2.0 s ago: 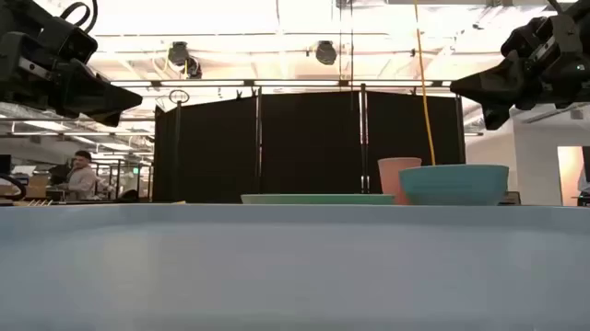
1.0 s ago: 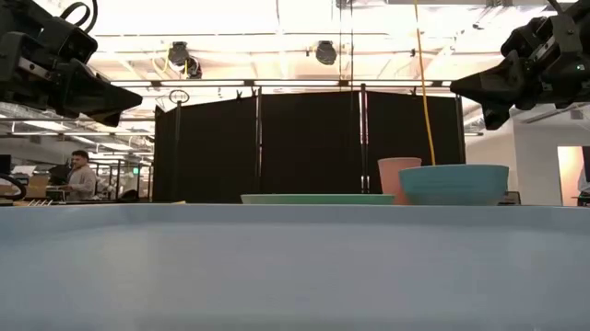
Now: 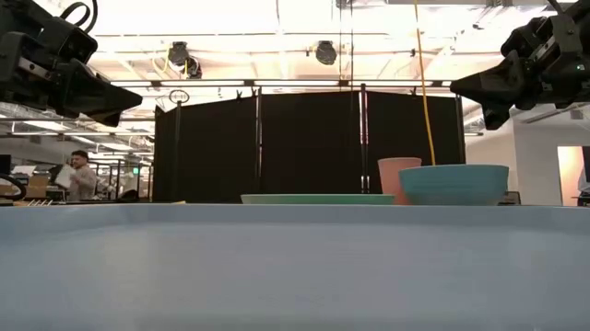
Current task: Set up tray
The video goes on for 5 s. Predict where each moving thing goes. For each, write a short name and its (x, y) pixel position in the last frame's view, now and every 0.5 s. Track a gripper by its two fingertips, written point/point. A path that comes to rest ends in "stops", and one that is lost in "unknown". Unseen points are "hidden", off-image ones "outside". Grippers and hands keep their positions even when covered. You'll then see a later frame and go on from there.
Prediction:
robot's left gripper: (141, 99)/(139, 98) (141, 99)/(139, 98) (143, 87)/(141, 85) (147, 45)/(145, 43) (213, 57)/(213, 56) (298, 100)/(299, 98) (290, 173)/(304, 172) (283, 183)/(296, 182) (275, 209)/(287, 207) (275, 212)/(282, 212) (286, 205)/(287, 205)

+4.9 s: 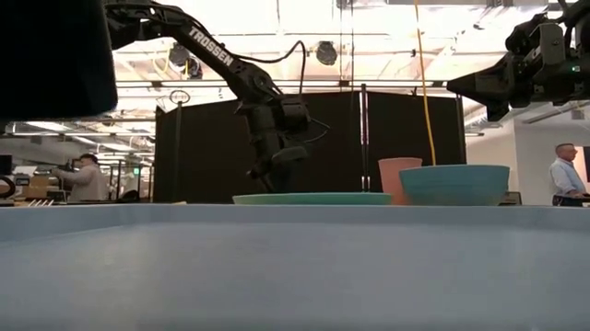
green plate: (313, 201) (301, 165) (313, 118) (396, 125) (429, 158) (462, 191) (489, 217) (493, 219) stops
robot's left gripper: (285, 210)/(286, 210) (281, 148)/(282, 148) (293, 114)/(293, 114) (341, 127)/(341, 127) (401, 151)/(401, 150) (406, 178)/(407, 178) (414, 175)/(415, 175) (432, 172)/(433, 172) (419, 204)/(421, 204) (419, 203)/(428, 198) (333, 64)/(330, 59)

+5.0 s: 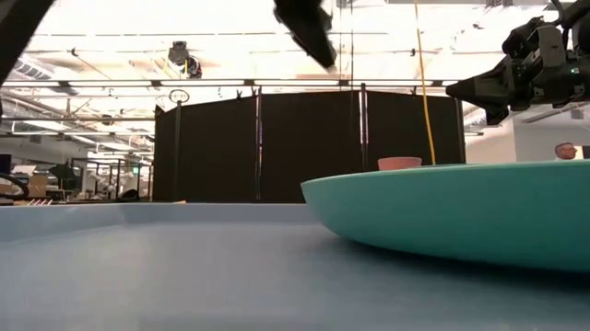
blue bowl: (454, 187) (454, 187) (454, 187) (454, 187) (454, 187) (454, 187) (454, 187) hidden hidden (466, 134) (480, 95)
robot's left gripper: (333, 64)/(330, 59) (225, 29)/(225, 29) (184, 74)/(184, 74) (183, 90)/(182, 90) stops
robot's right gripper: (453, 111)/(453, 111) (454, 110)/(454, 110) (454, 108)/(454, 108) (447, 82)/(447, 82) (437, 97)/(437, 97) (457, 138)/(464, 139) (463, 172)/(473, 174) (477, 213)/(483, 212) (475, 203)/(475, 203) (449, 128)/(449, 128) (435, 114)/(435, 114)

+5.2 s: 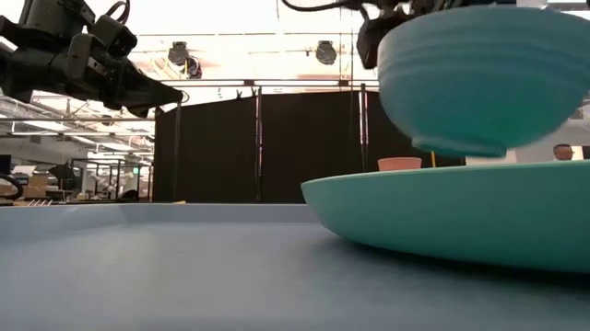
blue bowl: (485, 79) (522, 88) (539, 111) (533, 131) (525, 142) stops
robot's left gripper: (184, 93)/(183, 92) (184, 93)/(183, 92) (184, 93)/(183, 92) (184, 93)/(183, 92) (184, 93)/(183, 92) (184, 93)/(183, 92) (184, 93)/(182, 91) (184, 94)/(183, 92) (190, 115)/(190, 113) stops
robot's right gripper: (438, 137)/(438, 137) (455, 161)/(454, 162) (462, 174)/(461, 175) (473, 194)/(472, 194) (458, 196)/(454, 199) (460, 180)/(452, 189) (413, 75)/(406, 84) (429, 55)/(428, 55) (432, 99)/(432, 99) (419, 100)/(419, 100) (416, 119)/(416, 119)

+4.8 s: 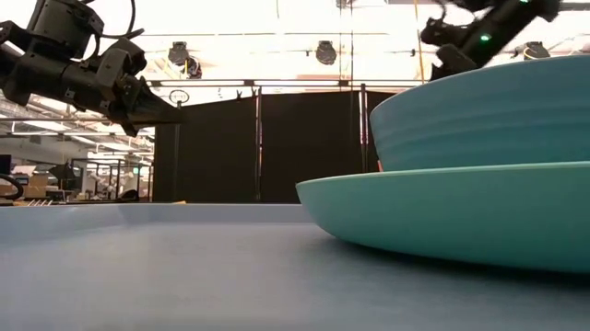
pink cup: (400, 183) (400, 183) (400, 183) (399, 182) (384, 163) (327, 102) (287, 115) (280, 131) (273, 142) (274, 158) (270, 163)
robot's left gripper: (189, 116)/(189, 115) (188, 121)/(188, 120) (186, 126)/(186, 125) (186, 126)/(186, 125) (186, 126)/(186, 125) (186, 126)/(186, 125) (185, 130)/(185, 129) (181, 140)/(181, 140) stops
robot's right gripper: (417, 109)/(417, 109) (409, 137)/(405, 136) (408, 161)/(404, 156) (409, 183)/(404, 179) (397, 168)/(397, 168) (331, 71)/(331, 71) (290, 86)/(289, 86) (276, 108)/(276, 108) (278, 114)/(278, 114) (284, 146)/(284, 146) (276, 146)/(274, 148)

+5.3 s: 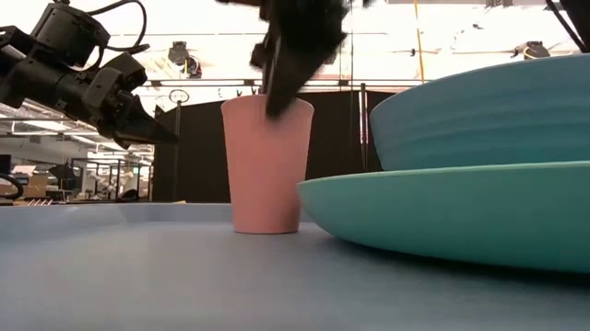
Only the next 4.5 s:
robot's left gripper: (181, 139)/(180, 138) (179, 141)/(179, 140) (179, 141)/(179, 140) (185, 128)/(185, 127) (185, 132)/(185, 131) (190, 130)/(191, 130) (184, 189)/(194, 185) (183, 192)/(184, 188) (179, 218)/(177, 214) (176, 224)/(174, 223)
robot's right gripper: (270, 109)/(265, 116) outside outside (446, 47)/(446, 47) (438, 103)/(438, 103) (438, 109)/(438, 109) stops

